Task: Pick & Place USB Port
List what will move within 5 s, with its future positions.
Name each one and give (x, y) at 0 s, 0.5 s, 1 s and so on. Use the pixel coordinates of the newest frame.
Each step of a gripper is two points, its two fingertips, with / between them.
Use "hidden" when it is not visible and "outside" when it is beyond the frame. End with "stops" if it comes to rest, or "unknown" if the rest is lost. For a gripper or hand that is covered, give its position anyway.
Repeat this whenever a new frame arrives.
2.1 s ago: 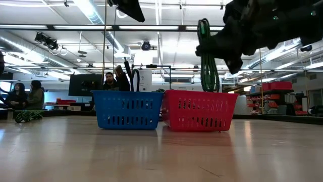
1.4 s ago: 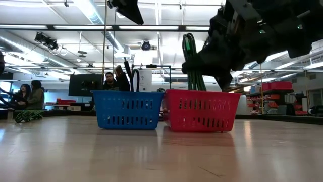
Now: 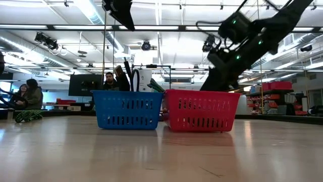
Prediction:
purple coiled cable: hidden hidden hidden hidden hidden hidden hidden (197, 51) (201, 69) (195, 71) (190, 91)
robot's left gripper: (132, 30)/(134, 30) (131, 31)/(132, 32) (129, 32)/(130, 33) (129, 32)/(130, 33) (129, 32)/(130, 33) (128, 33)/(130, 33) (129, 32)/(130, 33) (129, 32)/(131, 33) (129, 32)/(131, 33) (129, 32)/(131, 33) (123, 35)/(125, 36)
robot's right gripper: (200, 91)/(205, 94) (190, 107)/(194, 109) (192, 114)/(196, 115) (192, 124)/(196, 125) (187, 99)/(187, 99) (182, 3)/(182, 4) (198, 8)/(198, 9) (187, 42)/(188, 42) (190, 60)/(191, 60) (190, 63)/(193, 68) (189, 57)/(196, 64)

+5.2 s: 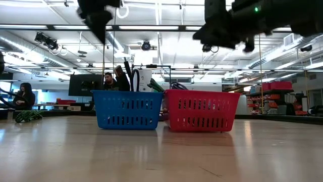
green coiled cable: (29, 116) (29, 116) (29, 116) (29, 116) (31, 116) (42, 107) (92, 65) (158, 20) (171, 17) stops
robot's left gripper: (103, 43)/(105, 44) (48, 76)/(53, 78) (40, 91)/(48, 91) (28, 106)/(37, 106) (14, 115)/(24, 116) (20, 126)/(21, 126) (80, 64)/(80, 64) (161, 13)/(161, 13) (159, 33)/(159, 32) (166, 23)/(166, 23) (165, 26)/(165, 26)
robot's right gripper: (192, 40)/(199, 45) (203, 24)/(210, 25) (196, 37)/(202, 39) (193, 37)/(197, 39) (193, 38)/(197, 40) (193, 39)/(197, 41) (194, 41)/(198, 43) (186, 28)/(189, 33) (176, 9)/(178, 17) stops

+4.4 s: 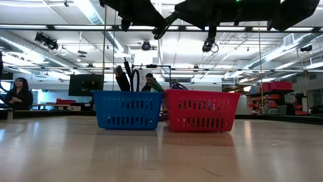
green coiled cable: (173, 17) (173, 15) (173, 14) (172, 14) (177, 21) (191, 37) (204, 54) (200, 61) (196, 68) (192, 75) (189, 83)
robot's left gripper: (166, 23)/(166, 22) (165, 26)/(165, 26) (165, 23)/(165, 22) (166, 21)/(166, 20) (164, 23)/(165, 22) (145, 19)/(146, 18) (144, 19)/(145, 18) (144, 19)/(145, 19) (143, 21)/(144, 20) stops
robot's right gripper: (175, 9)/(177, 16) (174, 8)/(176, 17) (174, 12)/(176, 20) (175, 6)/(176, 12) (175, 8)/(175, 9) (190, 4)/(190, 4) (201, 40)/(201, 40) (190, 50)/(190, 50) (185, 55)/(185, 55) (190, 66)/(190, 68) (188, 62)/(188, 68)

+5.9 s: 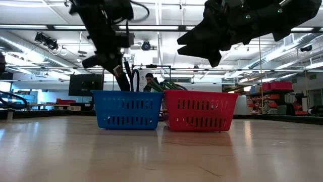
black cable with red strap: (142, 117) (142, 117) (142, 117) (142, 117) (142, 117) (140, 117) (136, 104) (130, 75) (134, 50) (142, 39) (136, 63)
robot's left gripper: (123, 77)/(122, 78) (142, 99)/(140, 100) (140, 104)/(140, 104) (144, 102)/(136, 106) (144, 109)/(136, 113) (141, 114)/(140, 115) (143, 100)/(143, 100) (137, 70)/(137, 70) (147, 46)/(147, 46) (155, 30)/(155, 30) (152, 51)/(152, 51)
robot's right gripper: (179, 42)/(179, 51) (179, 42)/(179, 51) (180, 41)/(180, 51) (180, 41)/(180, 51) (180, 41)/(180, 50) (180, 41)/(180, 51) (180, 42)/(180, 51) (181, 44)/(181, 53) (180, 46)/(181, 54) (182, 51)/(182, 58) (183, 53)/(183, 60)

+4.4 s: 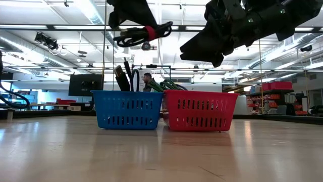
black cable with red strap: (143, 34) (138, 59) (130, 77) (126, 88) (125, 95) (125, 100) stops
robot's left gripper: (155, 28)/(155, 27) (154, 46)/(155, 46) (142, 60)/(142, 60) (128, 75)/(128, 74) (123, 70)/(128, 66) (118, 60)/(126, 55) (61, 30)/(50, 16) outside outside outside outside
robot's right gripper: (181, 49)/(182, 57) (183, 53)/(183, 60) (184, 56)/(184, 62) (184, 56)/(184, 62) (184, 57)/(184, 63) (184, 58)/(185, 64) (185, 60)/(185, 65) (184, 59)/(185, 65) stops

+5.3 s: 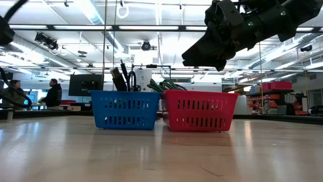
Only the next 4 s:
black bundled cable: hidden hidden (66, 50) (106, 58) (131, 68) (129, 71) (128, 84) (129, 96) (129, 96)
robot's left gripper: outside outside (44, 60)/(44, 60) (99, 63)/(99, 63) (132, 75)/(132, 75) (125, 80)/(125, 80) (121, 79)/(122, 77) (124, 77)/(127, 72) (121, 80)/(123, 80)

